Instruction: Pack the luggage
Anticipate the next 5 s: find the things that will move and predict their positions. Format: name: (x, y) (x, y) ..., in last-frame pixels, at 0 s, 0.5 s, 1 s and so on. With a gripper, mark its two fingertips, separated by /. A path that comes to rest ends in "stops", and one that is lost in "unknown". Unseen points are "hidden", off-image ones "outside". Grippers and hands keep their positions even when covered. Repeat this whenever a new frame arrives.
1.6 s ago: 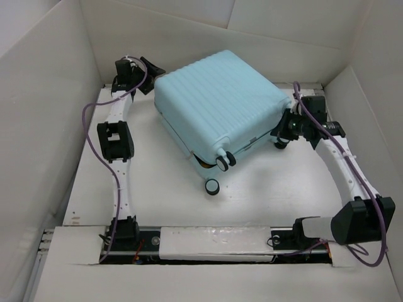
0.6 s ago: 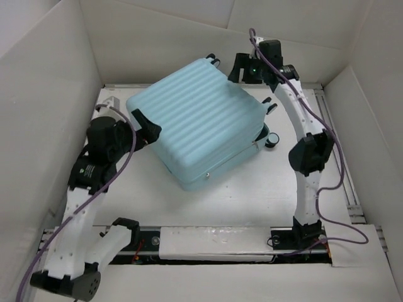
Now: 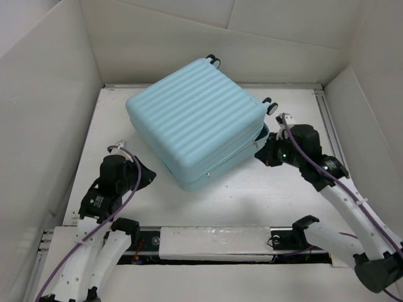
light blue suitcase: (200, 122) (207, 118) (211, 115) (208, 114) (204, 111) (203, 110) (202, 109) stops
robot's left gripper: (152, 174)/(155, 173) (176, 149)/(178, 148) (128, 89)/(148, 74) (144, 91)/(149, 81) (149, 99)/(153, 90) (117, 90)/(126, 81) (154, 164)/(158, 162) (184, 172)/(191, 166) (184, 165)/(190, 157) (189, 159)/(191, 154) (178, 157)/(179, 154)
robot's right gripper: (255, 154)/(255, 154) (263, 147)/(265, 147) (277, 144)/(277, 144) (275, 143)/(275, 143) (257, 123)/(257, 123) (263, 133)/(268, 134) (257, 161)/(257, 161) (245, 155)/(248, 154) (248, 157)/(253, 154) (250, 162)/(254, 160) (239, 166)/(244, 161)

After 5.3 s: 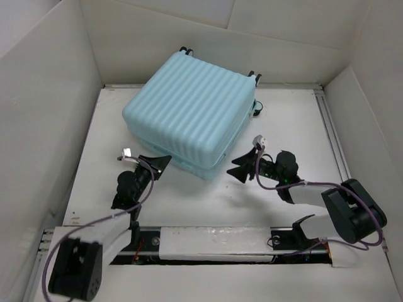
light blue suitcase: (192, 113) (192, 113) (192, 113) (193, 111) (195, 109) (197, 107) (196, 111) (196, 111) (198, 111) (203, 110) (207, 110)
robot's left gripper: (168, 157)/(169, 156) (167, 164)/(171, 161) (170, 167)/(177, 161) (178, 160)/(180, 158) (179, 159)/(180, 156) (191, 160)/(193, 158) (188, 163)/(190, 161) (189, 163)/(191, 160) (189, 163)/(191, 161) (191, 163)/(193, 160) (197, 163)/(199, 160)
robot's right gripper: (227, 170)/(232, 161) (224, 163)/(229, 154) (221, 162)/(226, 153) (221, 156)/(222, 155) (212, 176)/(213, 175) (197, 196)/(197, 196) (227, 170)/(239, 164) (224, 174)/(229, 169) (228, 167)/(228, 167) (222, 179)/(222, 179) (208, 174)/(208, 174)

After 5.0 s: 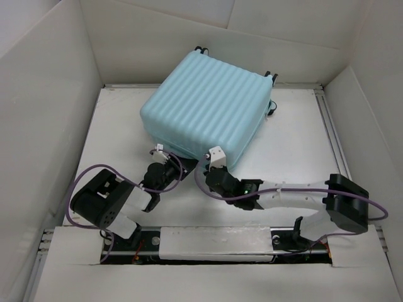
light blue suitcase: (207, 110) (207, 114) (207, 117) (207, 117) (207, 117) (203, 117) (199, 117) stops
robot's left gripper: (197, 163)/(199, 160) (193, 167)/(196, 165) (170, 151)/(183, 149) (127, 95)/(138, 80) (143, 116)/(148, 103) (143, 146)/(146, 134) (149, 162)/(156, 152) (153, 167)/(162, 160) (159, 173)/(164, 167) (163, 170)/(166, 166) (166, 163)/(167, 162)
robot's right gripper: (208, 174)/(208, 174) (196, 172)/(196, 172) (192, 189)/(203, 180) (249, 152)/(249, 152) (256, 142)/(256, 142) (240, 114)/(240, 114) (246, 83)/(256, 82) (245, 165)/(247, 164) (240, 161)/(244, 159) (238, 150)/(243, 148) (236, 149)/(236, 149)

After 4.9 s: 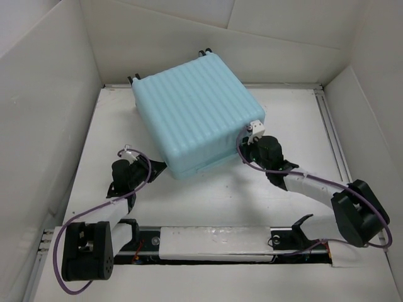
light blue suitcase: (198, 115) (200, 113) (206, 112) (209, 114) stops
robot's left gripper: (165, 164)/(166, 163) (170, 162)/(171, 161) (178, 162)/(178, 162) (176, 169)/(183, 162) (166, 145)/(177, 142) (160, 144)/(172, 138) (140, 136)/(148, 122) (136, 115)/(139, 97) (139, 93)/(138, 75) (151, 85)/(149, 68) (151, 88)/(148, 78)
robot's right gripper: (237, 148)/(237, 148) (221, 161)/(221, 161) (185, 176)/(185, 176) (185, 180)/(191, 177) (218, 186)/(227, 184) (232, 158)/(244, 161) (252, 151)/(252, 151) (264, 150)/(269, 151) (246, 167)/(257, 165) (242, 174)/(252, 171) (238, 172)/(248, 170)

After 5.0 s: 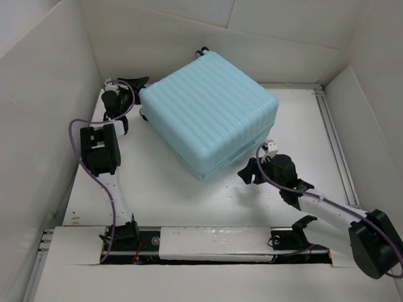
light blue suitcase: (208, 114) (190, 115) (190, 117) (190, 118) (191, 121) (191, 125) (196, 119) (199, 117) (201, 118) (200, 117) (203, 119)
robot's left gripper: (151, 88)/(148, 78) (131, 117)/(129, 107) (131, 122)/(130, 111) (131, 131)/(131, 120) (131, 130)/(131, 119) (128, 130)/(128, 120) (142, 141)/(143, 133) (156, 149)/(158, 143) (159, 153)/(160, 147) (160, 154)/(161, 148) (171, 161)/(174, 155)
robot's right gripper: (238, 172)/(248, 170) (234, 148)/(246, 146) (239, 175)/(244, 173) (228, 173)/(235, 167) (229, 174)/(229, 174) (220, 193)/(220, 193) (250, 152)/(250, 152) (221, 164)/(221, 164) (177, 182)/(177, 182) (161, 175)/(161, 175) (184, 178)/(197, 172)

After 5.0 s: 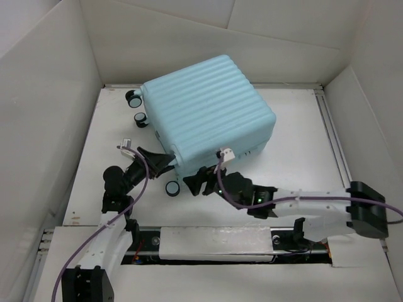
robot's left gripper: (171, 161)/(174, 155) (143, 144)/(154, 132) (130, 118)/(132, 99) (138, 101)/(137, 84) (137, 96)/(134, 82) (138, 94)/(135, 86) (131, 120)/(128, 112) (137, 139)/(141, 129) (139, 133)/(149, 131) (163, 88)/(179, 86) (221, 165)/(242, 176)
robot's right gripper: (184, 178)/(197, 172) (212, 177)/(223, 173) (210, 201)/(222, 192) (203, 208)/(215, 199) (203, 208)/(214, 199) (210, 189)/(212, 188) (229, 154)/(229, 154) (248, 156)/(251, 155) (238, 173)/(243, 171) (233, 175)/(239, 172) (236, 175)/(243, 173)

